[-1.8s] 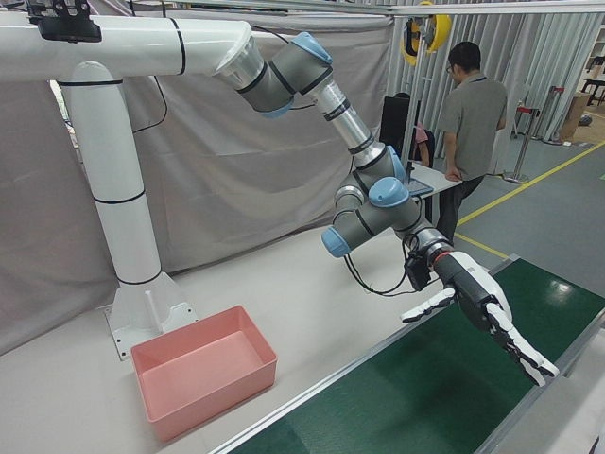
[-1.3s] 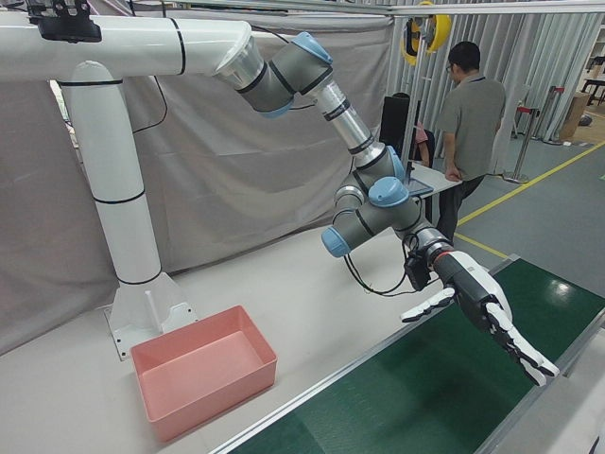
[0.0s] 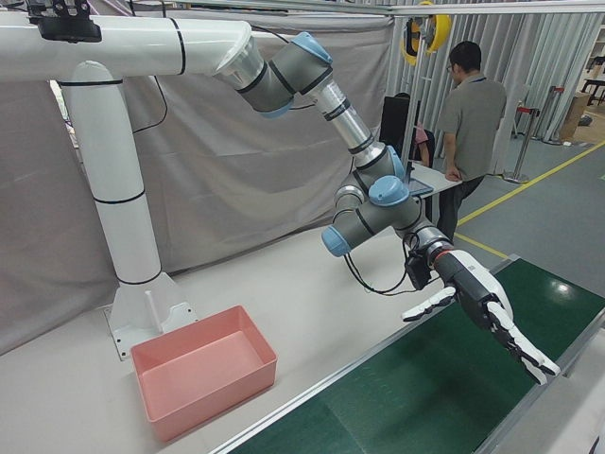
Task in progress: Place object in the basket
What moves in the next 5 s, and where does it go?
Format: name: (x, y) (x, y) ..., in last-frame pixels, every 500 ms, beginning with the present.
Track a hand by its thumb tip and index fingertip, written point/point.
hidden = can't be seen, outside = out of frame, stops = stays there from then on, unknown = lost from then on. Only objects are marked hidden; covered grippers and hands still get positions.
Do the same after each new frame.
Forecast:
bunch of yellow bananas: hidden hidden hidden hidden hidden hidden (309, 452) (324, 452) (335, 452) (349, 452) (364, 452)
white five-fingered robot hand: (403, 317)/(544, 382) (404, 316)/(545, 381) (404, 316)/(545, 379) (396, 321)/(536, 381) (378, 336)/(503, 387) (359, 351)/(471, 393) (340, 369)/(436, 406) (318, 393)/(392, 447) (324, 405)/(396, 452) (321, 417)/(389, 452) (313, 428)/(375, 452)

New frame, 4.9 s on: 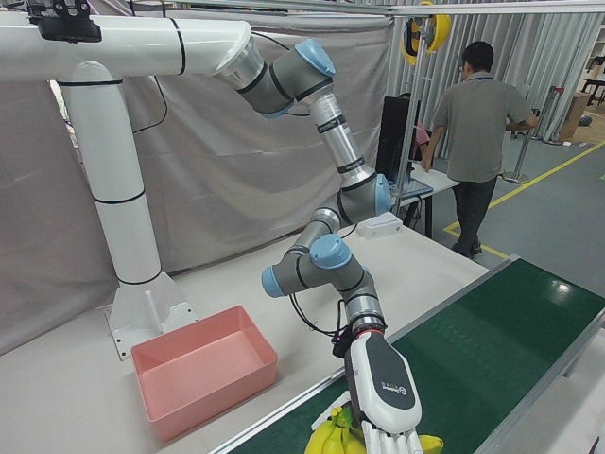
bunch of yellow bananas: (363, 452) (368, 449) (353, 437) (338, 424) (316, 408) (266, 379) (234, 352) (226, 333) (208, 337) (189, 341) (192, 366)
white five-fingered robot hand: (313, 428)/(375, 452) (313, 428)/(372, 452) (309, 417)/(357, 440) (304, 406)/(343, 425) (293, 391)/(321, 407) (252, 361)/(271, 377) (227, 334)/(239, 351) (220, 317)/(230, 334) (198, 314)/(208, 334) (175, 312)/(186, 335) (171, 295)/(185, 353)

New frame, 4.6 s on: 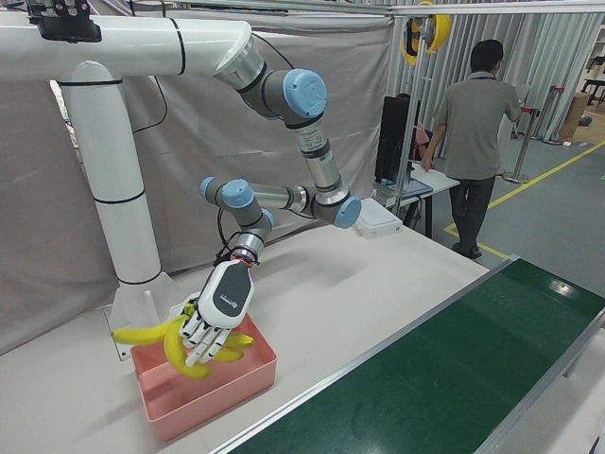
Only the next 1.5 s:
bunch of yellow bananas: (187, 341) (192, 369) (193, 378) (191, 380)
white five-fingered robot hand: (172, 312)/(183, 335) (171, 293)/(186, 356) (184, 279)/(203, 354) (201, 267)/(227, 344)

